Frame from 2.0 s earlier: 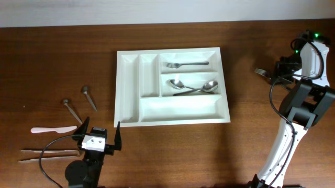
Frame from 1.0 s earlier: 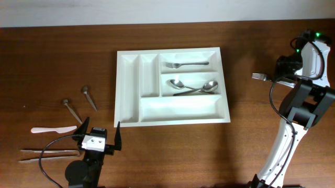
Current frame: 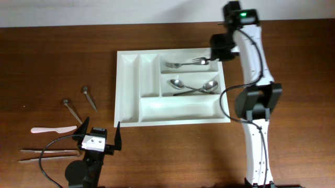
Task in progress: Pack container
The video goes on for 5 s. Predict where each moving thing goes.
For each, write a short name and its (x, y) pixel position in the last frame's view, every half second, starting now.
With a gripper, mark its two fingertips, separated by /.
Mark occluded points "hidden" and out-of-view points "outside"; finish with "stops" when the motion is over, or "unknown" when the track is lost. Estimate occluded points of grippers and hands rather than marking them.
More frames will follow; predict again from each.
metal fork: (215, 60) (198, 62) (197, 62) (190, 63) (187, 63) stops
robot's right gripper: (211, 59)/(211, 59) (195, 60)/(196, 61) (195, 60)/(195, 61) (190, 60)/(190, 63) (205, 54)/(206, 58) (264, 44)/(275, 63) (277, 39)/(298, 55) (279, 87)/(309, 97) (293, 93)/(326, 99) (278, 93)/(307, 94) (285, 100)/(313, 104)

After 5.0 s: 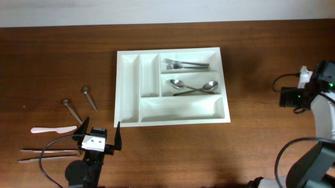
robot's left gripper: (89, 118)/(118, 123) (92, 117)/(121, 123) (79, 121)/(109, 120) (76, 118)/(107, 117) (62, 138)/(89, 121) (49, 160)/(70, 132) (58, 163)/(69, 134) (44, 168)/(47, 138) (44, 168)/(49, 139) (47, 172)/(51, 145) (48, 169)/(53, 143)
robot's right gripper: (285, 100)/(313, 104) (290, 103)/(317, 109) stops

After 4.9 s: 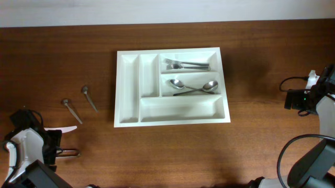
metal tongs: (50, 155) (50, 155) (50, 155) (50, 155) (50, 155) (50, 155) (50, 155) (51, 156) (51, 157) (59, 145) (78, 130)
robot's left gripper: (49, 171)/(54, 145) (54, 176)/(57, 150) (53, 173)/(56, 147) (53, 176)/(55, 150) (54, 176)/(55, 151) (53, 175)/(54, 149) (54, 172)/(54, 150) (54, 167)/(54, 155) (54, 164)/(54, 161) (57, 155)/(57, 152) (83, 130)/(84, 127)

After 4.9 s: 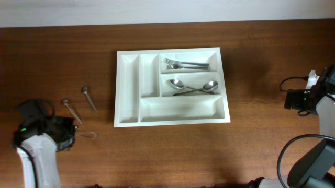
metal tongs: (67, 133) (120, 120) (155, 111) (164, 107) (170, 112) (169, 117) (169, 115) (170, 112) (172, 111) stops
robot's left gripper: (74, 134)/(74, 130) (129, 119)/(130, 116) (164, 113)/(164, 110) (170, 107)/(170, 104) (178, 115)/(178, 112) (172, 117)/(172, 113) (171, 118)/(172, 112) (174, 116)/(176, 108) (174, 120)/(177, 102) (182, 116)/(187, 99) (182, 108)/(194, 97)

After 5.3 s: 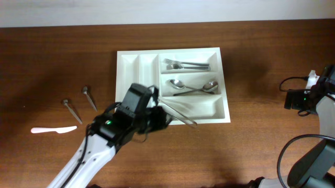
robot's left gripper: (165, 120)/(170, 119) (161, 125)/(161, 125) (168, 127)/(168, 127) (176, 121)/(176, 121) (178, 124)/(178, 124) (181, 124)/(181, 124) (182, 125)/(182, 125) (183, 123)/(183, 123) (184, 123)/(184, 123) (187, 119)/(187, 119) (189, 112)/(191, 112)

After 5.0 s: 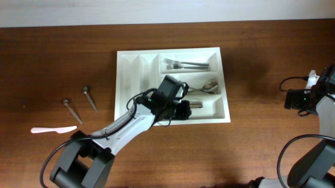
robot's left gripper: (189, 112)/(191, 112) (151, 86)/(175, 83) (81, 91)/(103, 73) (57, 120)/(74, 97) (61, 118)/(76, 97) (60, 114)/(77, 95) (62, 117)/(80, 99) (64, 117)/(81, 101) (65, 114)/(74, 106) (68, 112)/(71, 109) (69, 110)/(70, 110)

